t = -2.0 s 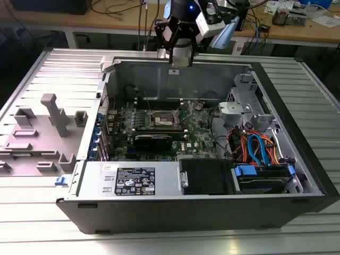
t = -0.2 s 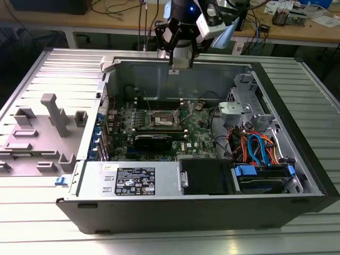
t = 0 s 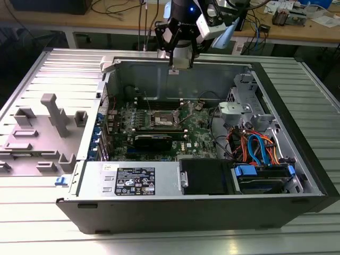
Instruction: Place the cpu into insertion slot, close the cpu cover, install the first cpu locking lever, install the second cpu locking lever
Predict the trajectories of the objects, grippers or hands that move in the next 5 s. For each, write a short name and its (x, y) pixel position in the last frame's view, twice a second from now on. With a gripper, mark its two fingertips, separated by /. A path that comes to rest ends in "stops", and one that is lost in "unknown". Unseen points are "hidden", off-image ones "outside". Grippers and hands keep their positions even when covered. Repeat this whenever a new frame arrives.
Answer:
silver CPU chip: (181, 64) (181, 67) (181, 68) (181, 69) (181, 69) (182, 70) (182, 71) (182, 72) (182, 73) (182, 75) (182, 76)
gripper: (189, 65)/(172, 64) (189, 68)/(172, 67) (190, 70)/(172, 69) (190, 70)/(172, 69) (190, 71)/(172, 69) (190, 72)/(172, 71) (190, 73)/(172, 71) (190, 74)/(173, 71) (191, 74)/(173, 72) (191, 76)/(173, 73) (191, 79)/(174, 74)

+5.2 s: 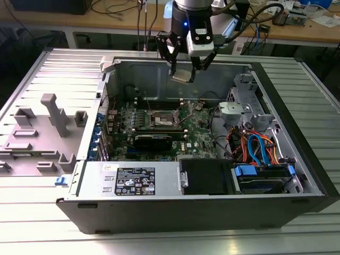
silver CPU chip: (182, 76) (182, 77) (182, 78) (182, 80) (182, 81) (182, 82) (182, 82) (180, 83) (179, 85) (178, 87) (178, 89)
gripper: (191, 79)/(174, 74) (191, 80)/(175, 75) (191, 82)/(176, 76) (191, 83)/(176, 76) (191, 85)/(177, 78) (191, 86)/(177, 79) (191, 87)/(177, 79) (189, 87)/(175, 79) (187, 89)/(174, 81) (186, 92)/(174, 83) (185, 95)/(175, 85)

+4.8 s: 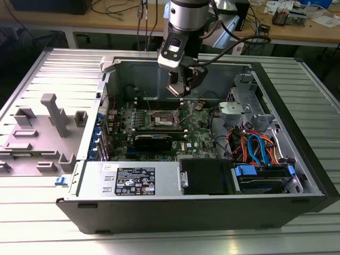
silver CPU chip: (178, 89) (177, 90) (176, 93) (175, 95) (173, 97) (173, 97) (173, 98) (173, 98) stops
gripper: (185, 94)/(175, 85) (184, 97)/(175, 87) (183, 98)/(174, 88) (182, 101)/(173, 90) (180, 103)/(172, 93) (179, 104)/(172, 94) (179, 104)/(172, 94) (179, 105)/(172, 94) (178, 106)/(173, 95) (176, 107)/(172, 96) (176, 107)/(171, 96)

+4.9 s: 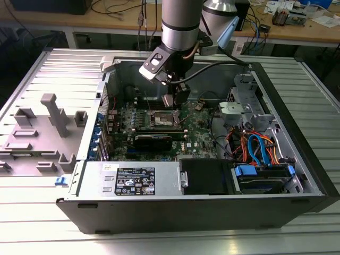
gripper: (176, 107)/(171, 96) (176, 107)/(171, 96) (176, 107)/(171, 96) (175, 107)/(171, 96) (175, 107)/(171, 96) (175, 107)/(171, 96) (175, 108)/(172, 97) (174, 109)/(171, 97) (171, 109)/(169, 98) stops

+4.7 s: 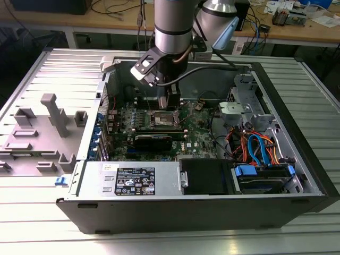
silver CPU chip: (166, 103) (166, 105) (166, 106) (165, 108) (165, 111) (165, 112) (164, 114) (164, 115) (164, 117) stops
gripper: (170, 109)/(168, 98) (169, 112)/(168, 101) (168, 114)/(168, 103) (167, 115)/(167, 104) (166, 118)/(166, 107) (166, 120)/(165, 109) (166, 121)/(165, 110) (165, 122)/(165, 111) stops

